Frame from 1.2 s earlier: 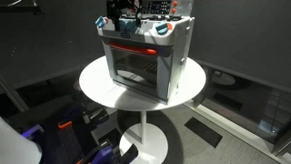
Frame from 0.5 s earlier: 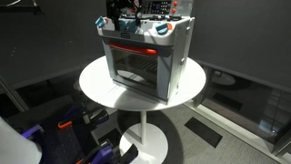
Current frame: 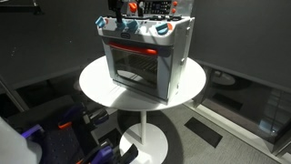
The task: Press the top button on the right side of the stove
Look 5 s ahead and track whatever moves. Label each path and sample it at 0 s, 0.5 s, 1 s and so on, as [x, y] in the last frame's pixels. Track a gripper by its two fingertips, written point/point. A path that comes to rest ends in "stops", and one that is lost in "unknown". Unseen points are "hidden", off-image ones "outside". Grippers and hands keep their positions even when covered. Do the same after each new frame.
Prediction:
black robot gripper: [120, 23]/[140, 16] [131, 10]/[150, 4] [146, 7]/[163, 0] [158, 8]/[174, 0] [167, 9]/[182, 0] [171, 10]/[186, 0] [171, 10]/[186, 0] [171, 10]/[186, 0] [165, 6]/[180, 0] [154, 5]/[171, 0] [142, 7]/[159, 1]

